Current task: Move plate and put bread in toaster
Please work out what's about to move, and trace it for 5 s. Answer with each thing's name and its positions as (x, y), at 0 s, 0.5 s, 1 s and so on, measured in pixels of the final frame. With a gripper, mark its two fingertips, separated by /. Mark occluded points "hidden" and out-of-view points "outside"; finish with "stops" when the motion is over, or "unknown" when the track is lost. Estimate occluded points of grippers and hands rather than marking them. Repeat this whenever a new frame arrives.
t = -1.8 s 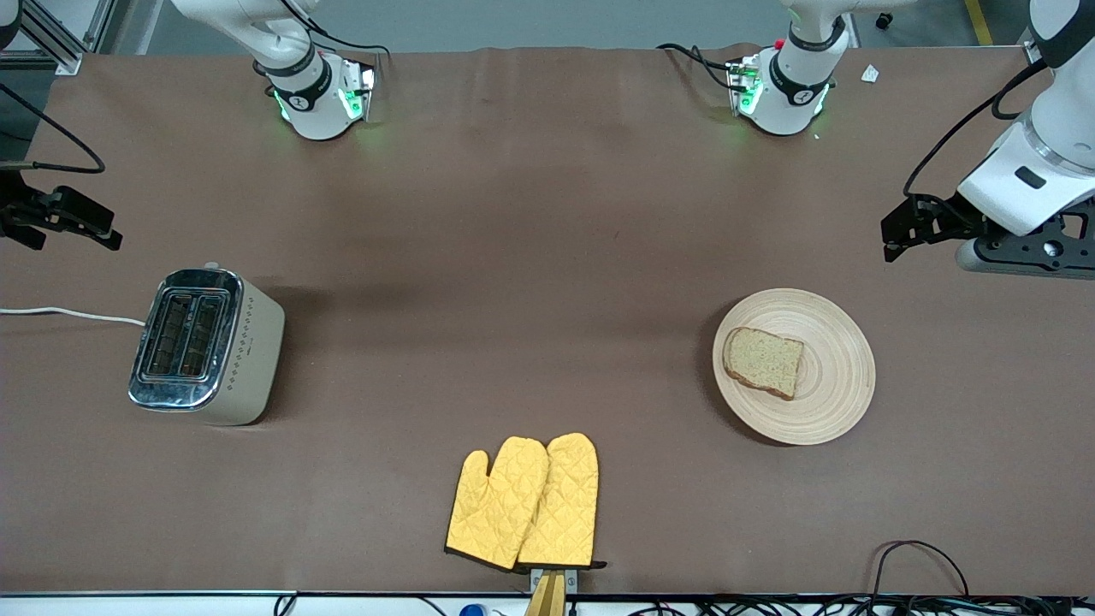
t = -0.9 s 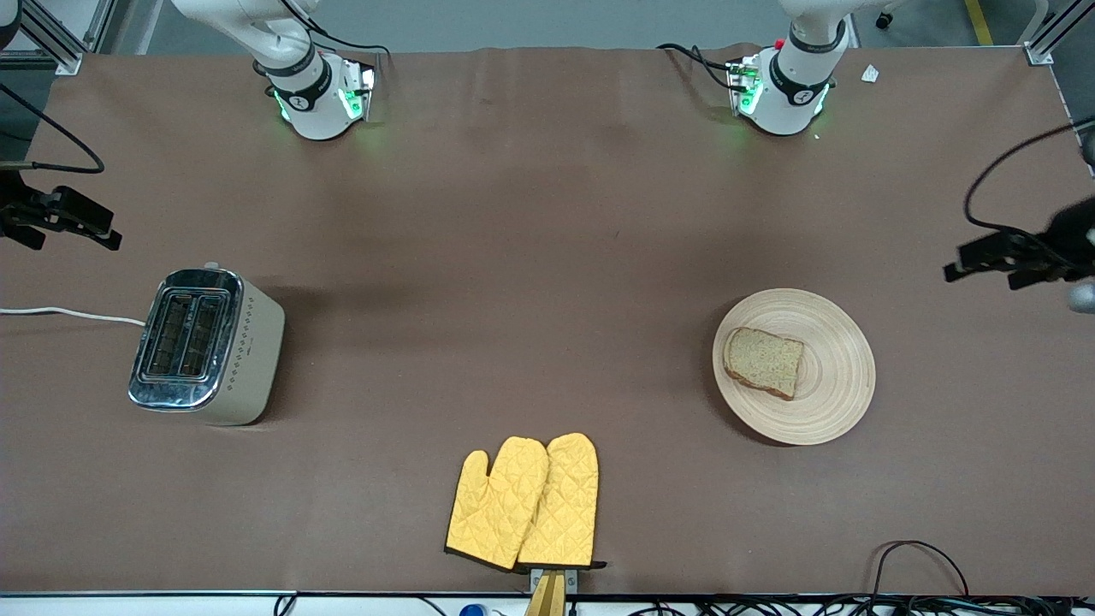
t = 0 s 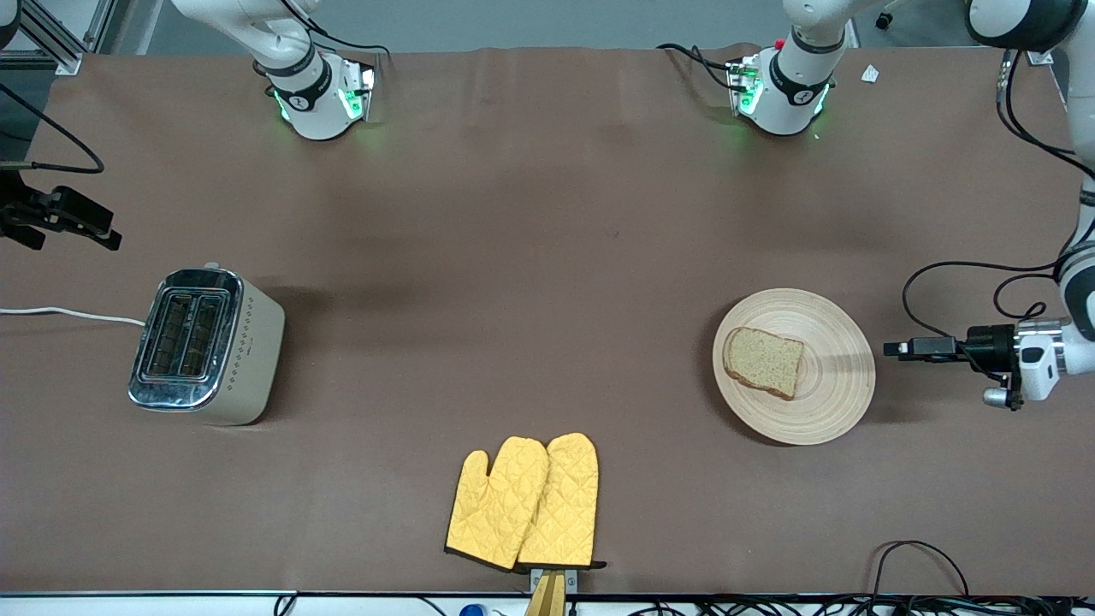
round wooden plate: (794, 366) (794, 366) (794, 366) (763, 365) (729, 365) (617, 381) (495, 386) (464, 372) stops
slice of bread: (763, 361) (763, 361) (763, 361) (732, 359) (698, 357) (587, 376) (467, 385) (438, 372) stops
robot's left gripper: (886, 350)/(899, 355) (862, 358)/(872, 365) (854, 362)/(860, 366) (855, 364)/(857, 366) (815, 369)/(816, 371) (696, 389)/(698, 390) (541, 368)/(543, 369) (525, 358)/(528, 359) (534, 380)/(552, 382) (617, 396)/(640, 403) (762, 374)/(801, 387)
robot's right gripper: (45, 244)/(116, 244) (44, 243)/(115, 244) (44, 243)/(115, 244) (44, 243)/(115, 244) (44, 243)/(115, 244) (40, 243)/(111, 244) (35, 243)/(106, 245) (35, 243)/(106, 245) (35, 243)/(105, 245) (52, 247)/(118, 247) (215, 307)/(269, 316)

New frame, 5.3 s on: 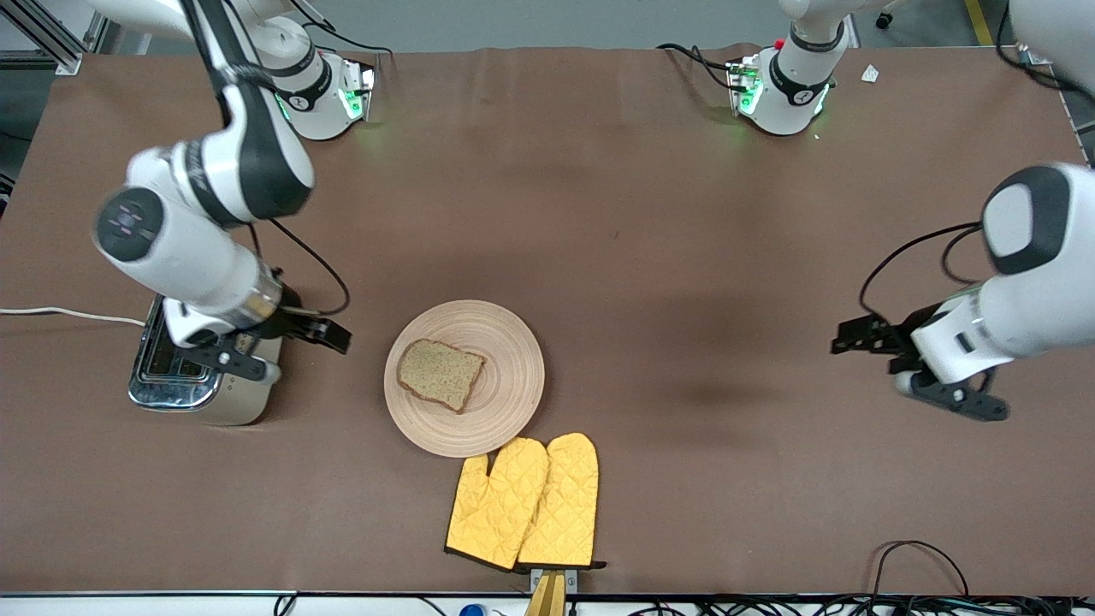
slice of bread: (440, 375) (440, 375) (440, 375) (440, 375) (440, 376) (440, 377) (441, 378) (426, 373) (364, 353) (296, 335) (211, 330)
robot's left gripper: (837, 347)/(890, 366) (916, 297)/(983, 314) (939, 277)/(1011, 290) (931, 265)/(1007, 277) (947, 252)/(1026, 262) (946, 253)/(1024, 263) (959, 258)/(1036, 265) stops
robot's right gripper: (296, 335)/(345, 349) (365, 354)/(408, 371) (383, 354)/(423, 369) (391, 355)/(426, 367) (395, 358)/(423, 368) (402, 363)/(415, 367) (407, 365)/(408, 366) (402, 360)/(403, 361) (377, 338)/(379, 338) (255, 321)/(258, 322) (151, 310)/(153, 310)

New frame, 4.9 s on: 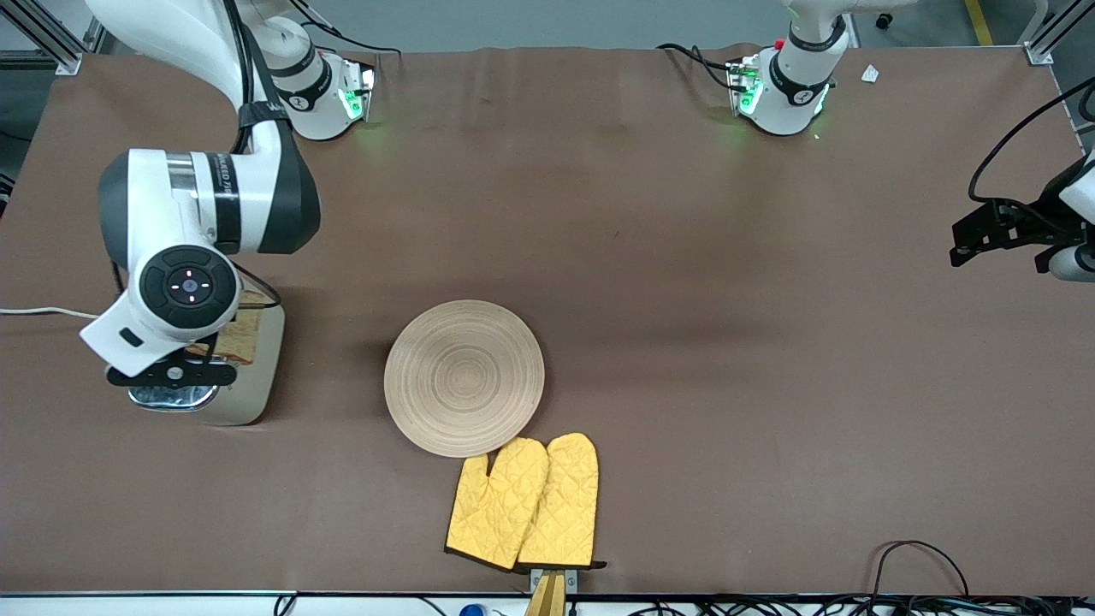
slice of bread: (221, 329) (185, 334) (185, 335) hidden hidden hidden hidden hidden (198, 342) stops
robot's right gripper: (171, 312)/(174, 312) (122, 308)/(125, 309) (116, 313)/(119, 313) (119, 315)/(122, 315) (125, 319)/(128, 320) (135, 325)/(137, 325) (138, 327)/(151, 328) (126, 326)/(188, 335) (118, 303)/(190, 321) (90, 249)/(161, 271) (41, 239)/(109, 253)

